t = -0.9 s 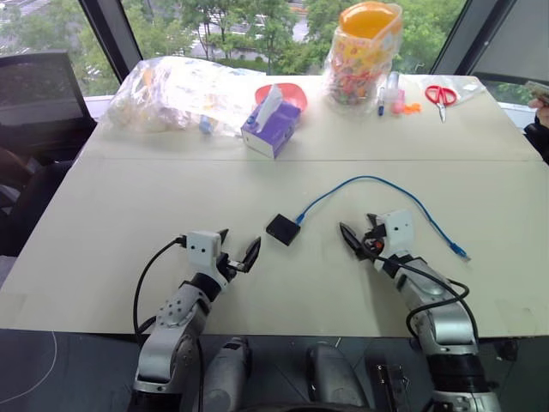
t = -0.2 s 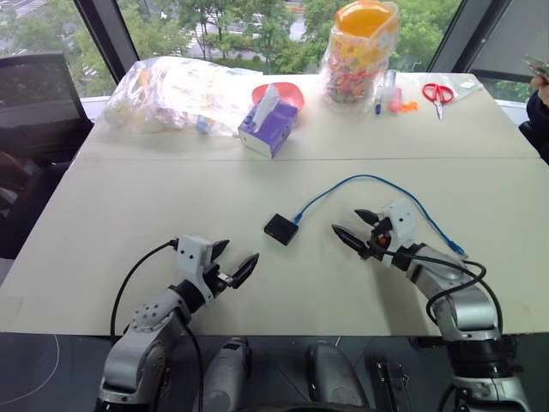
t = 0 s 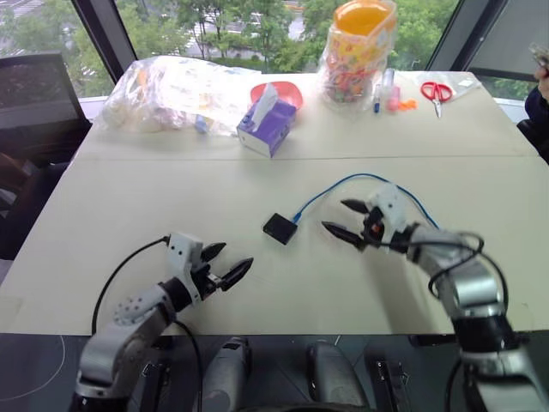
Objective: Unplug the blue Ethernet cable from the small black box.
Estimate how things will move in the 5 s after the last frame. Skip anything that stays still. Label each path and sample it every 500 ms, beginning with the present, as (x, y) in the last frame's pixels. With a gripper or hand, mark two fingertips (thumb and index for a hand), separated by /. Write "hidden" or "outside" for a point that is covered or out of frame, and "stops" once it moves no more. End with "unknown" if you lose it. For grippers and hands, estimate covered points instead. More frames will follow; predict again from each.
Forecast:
small black box: (280, 228) (278, 229) (273, 227) (271, 227) (266, 201) (262, 175) (257, 165) (256, 170) (254, 181) (252, 209) (254, 209)
blue Ethernet cable: (388, 192) (387, 191) (383, 189) (381, 189) (381, 192) (381, 195) (379, 196) (379, 195) (379, 197) (376, 210) (376, 210)
left gripper: (226, 243)/(254, 258) (228, 229)/(252, 246) (219, 234)/(245, 251) (215, 235)/(243, 251) (223, 206)/(249, 222) (231, 177)/(256, 192) (243, 167)/(262, 178) (254, 171)/(264, 179) (256, 181)/(261, 188) (256, 207)/(257, 217) (257, 207)/(259, 217)
right gripper: (322, 222)/(341, 202) (299, 201)/(288, 167) (300, 219)/(280, 189) (293, 219)/(282, 209) (289, 196)/(282, 188) (284, 174)/(281, 166) (280, 165)/(278, 157) (276, 175)/(274, 160) (277, 199)/(275, 172) (292, 231)/(282, 205) (279, 224)/(278, 209)
human hand: (536, 75)/(544, 70) (538, 72)/(545, 66) (528, 69)/(534, 74) (521, 69)/(528, 75) (521, 71)/(528, 77) (521, 73)/(528, 79) stops

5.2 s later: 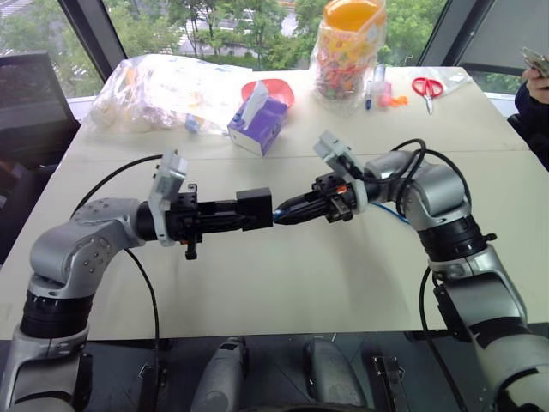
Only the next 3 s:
small black box: (255, 209) (254, 209) (251, 214) (238, 201) (274, 191) (282, 206) (281, 211)
blue Ethernet cable: (376, 210) (375, 210) (374, 211) (401, 195) (418, 191) stops
left gripper: (257, 207)/(259, 217) (256, 208)/(258, 218) (254, 212)/(256, 222) (240, 199)/(243, 207) (274, 190)/(280, 197) (281, 204)/(287, 212) (268, 208)/(283, 226)
right gripper: (274, 221)/(276, 211) (273, 221)/(275, 212) (271, 224)/(274, 215) (304, 196)/(305, 189) (316, 185)/(330, 169) (315, 166)/(336, 151) (315, 168)/(336, 153)

